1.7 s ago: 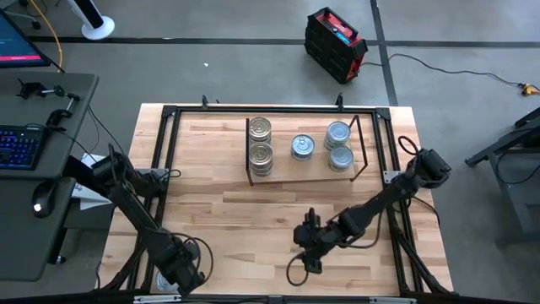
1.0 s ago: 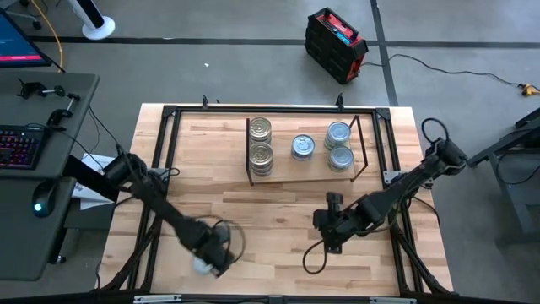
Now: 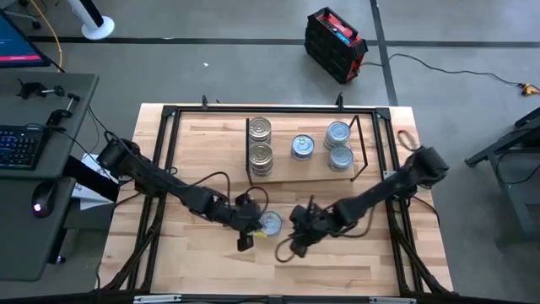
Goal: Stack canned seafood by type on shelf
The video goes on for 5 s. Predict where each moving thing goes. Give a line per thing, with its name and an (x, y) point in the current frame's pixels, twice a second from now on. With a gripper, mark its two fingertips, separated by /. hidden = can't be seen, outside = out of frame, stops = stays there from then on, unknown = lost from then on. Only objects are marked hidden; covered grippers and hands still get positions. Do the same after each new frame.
blue-labelled silver can: (270, 223) (270, 223) (269, 224) (267, 223) (262, 222) (262, 223) (261, 223) (258, 222) hidden hidden hidden
robot's left gripper: (262, 227)/(262, 227) (267, 223)/(267, 223) (264, 222)/(264, 222) (265, 224)/(265, 224) (256, 219)/(256, 219) (252, 222)/(252, 222) (255, 227)/(255, 227) (251, 232)/(251, 232) (249, 232)/(249, 232) (225, 217)/(225, 217) (218, 208)/(218, 208)
robot's right gripper: (291, 234)/(294, 228) (290, 223)/(300, 216) (289, 212)/(294, 211) (277, 219)/(277, 219) (277, 218)/(277, 218) (276, 218)/(276, 218) (276, 219)/(276, 219) (265, 225)/(265, 225) (262, 228)/(262, 228) (253, 217)/(253, 217) (246, 227)/(257, 216)

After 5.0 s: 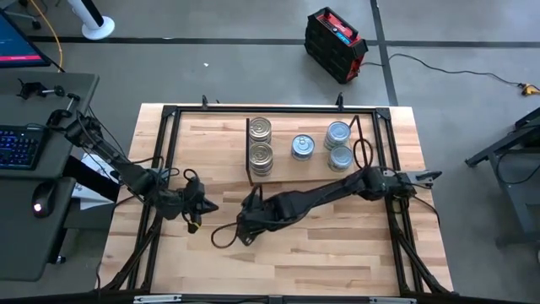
blue-labelled silver can: hidden hidden hidden hidden hidden (297, 187) (298, 150) (301, 140) stops
robot's left gripper: (218, 208)/(218, 208) (217, 211)/(217, 211) (217, 210)/(217, 210) (218, 208)/(218, 208) (219, 207)/(219, 207) (219, 205)/(219, 205) (220, 203)/(220, 203) (220, 203)/(220, 203) (220, 203)/(220, 203) (218, 207)/(218, 207) (230, 197)/(230, 197)
robot's right gripper: (246, 227)/(257, 216) (250, 220)/(265, 212) (250, 221)/(264, 211) (249, 228)/(261, 218) (275, 225)/(279, 220) (306, 230)/(310, 229) (301, 153)/(304, 156) (302, 139)/(306, 144) (297, 143)/(304, 152) (301, 143)/(308, 152) (303, 150)/(312, 154)

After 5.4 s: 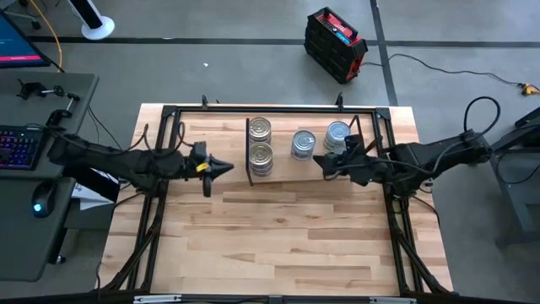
robot's left gripper: (234, 166)/(234, 166) (220, 164)/(220, 164) stops
robot's right gripper: (313, 156)/(323, 155) (320, 181)/(330, 177) (342, 213)/(349, 205) (333, 222)/(333, 221) (319, 191)/(319, 191) (317, 187)/(317, 187) (316, 193)/(316, 193) (324, 188)/(324, 188) (323, 176)/(323, 176) (328, 170)/(328, 170) (333, 168)/(333, 168)

